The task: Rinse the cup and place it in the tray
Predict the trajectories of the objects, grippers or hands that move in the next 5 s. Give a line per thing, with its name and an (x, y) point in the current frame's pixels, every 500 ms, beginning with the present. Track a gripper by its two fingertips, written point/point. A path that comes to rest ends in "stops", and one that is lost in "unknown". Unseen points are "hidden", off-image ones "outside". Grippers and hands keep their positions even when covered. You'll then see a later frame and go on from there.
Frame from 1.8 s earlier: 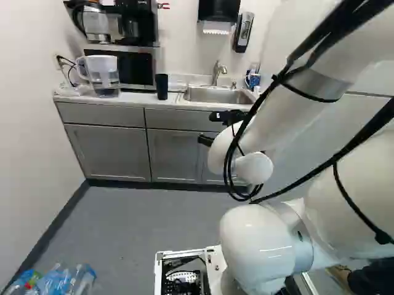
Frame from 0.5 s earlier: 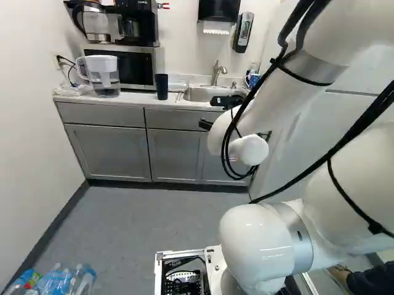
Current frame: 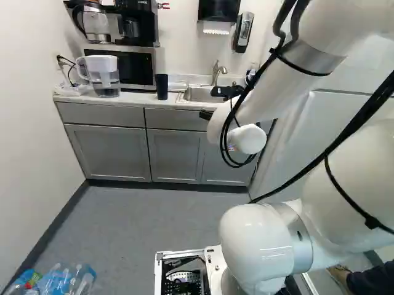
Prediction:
robot gripper: (201, 114)/(238, 117) (201, 105)/(238, 108) (201, 100)/(238, 103) (202, 95)/(238, 98) (202, 92)/(238, 95) (202, 88)/(238, 92) (203, 85)/(238, 88) (203, 81)/(238, 84) (203, 76)/(238, 79) (203, 70)/(238, 73) (203, 67)/(238, 70)

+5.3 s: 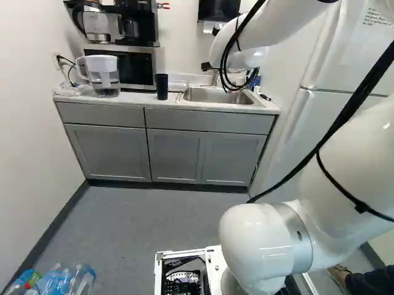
dark blue cup: (162, 87) (157, 88) (153, 90) (149, 92) (151, 93) (156, 94) (157, 95) (155, 96) (152, 99) stops

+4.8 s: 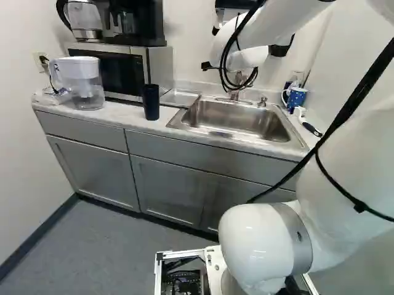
robot gripper: (203, 67)/(238, 70) (207, 66)/(240, 69) (209, 66)/(242, 69) (212, 66)/(243, 69) (214, 66)/(245, 68) (215, 64)/(245, 66) (216, 61)/(246, 65) (212, 62)/(243, 65) (208, 62)/(240, 65) (204, 64)/(237, 67) (204, 72)/(236, 76)

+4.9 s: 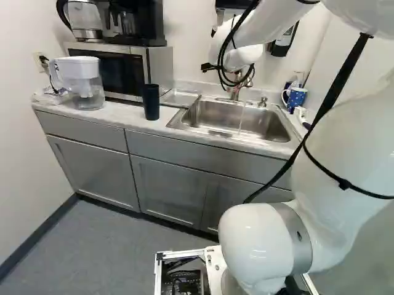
robot gripper: (204, 69)/(236, 74) (204, 80)/(235, 85) (205, 90)/(235, 96) (213, 94)/(244, 100) (221, 97)/(252, 103) (229, 99)/(258, 106) (225, 99)/(254, 106) (219, 99)/(249, 106) (208, 99)/(240, 105) (198, 99)/(230, 104) (188, 100)/(219, 103)

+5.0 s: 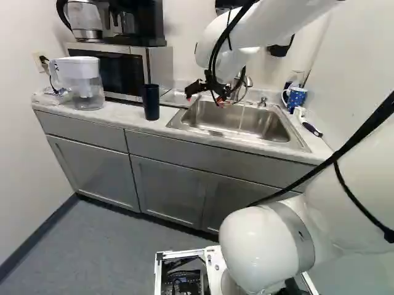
robot gripper: (188, 100)/(219, 103) (178, 100)/(210, 101) (166, 101)/(199, 100) (155, 101)/(188, 99) (146, 102)/(179, 98) (144, 102)/(177, 98) (142, 104)/(175, 100) (139, 104)/(172, 101) (137, 106)/(170, 104) (136, 108)/(169, 106) (134, 107)/(168, 106)

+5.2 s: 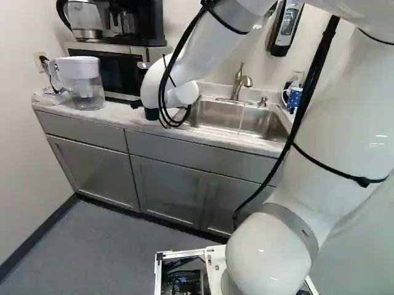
robot gripper: (134, 107)/(168, 106) (134, 105)/(168, 105) (134, 102)/(169, 103) (134, 101)/(169, 103) (134, 101)/(168, 103) (135, 102)/(168, 104) (142, 102)/(162, 104) (146, 101)/(162, 103) (154, 97)/(170, 98) (164, 92)/(180, 94) (173, 89)/(189, 91)

